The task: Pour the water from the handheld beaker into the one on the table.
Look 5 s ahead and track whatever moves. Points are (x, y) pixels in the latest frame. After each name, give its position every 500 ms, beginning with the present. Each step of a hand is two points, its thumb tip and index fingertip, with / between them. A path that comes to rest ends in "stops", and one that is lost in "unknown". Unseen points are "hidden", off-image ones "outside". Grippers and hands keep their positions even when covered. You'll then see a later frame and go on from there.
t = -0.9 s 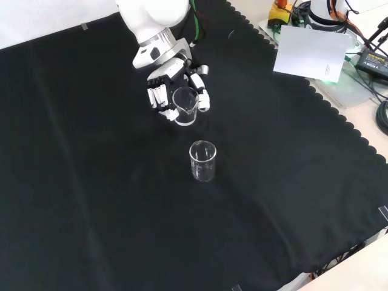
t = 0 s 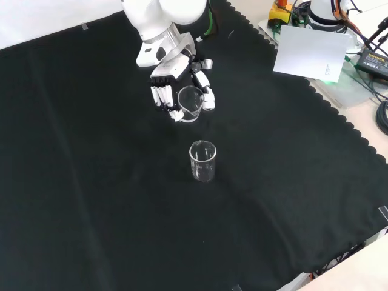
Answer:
clear glass beaker: (190, 104) (194, 109) (197, 115) (198, 119) (198, 121) stops
white five-fingered robot hand: (208, 107)/(180, 118) (211, 113)/(183, 125) (214, 120)/(185, 132) (214, 125)/(186, 138) (214, 127)/(185, 140) stops

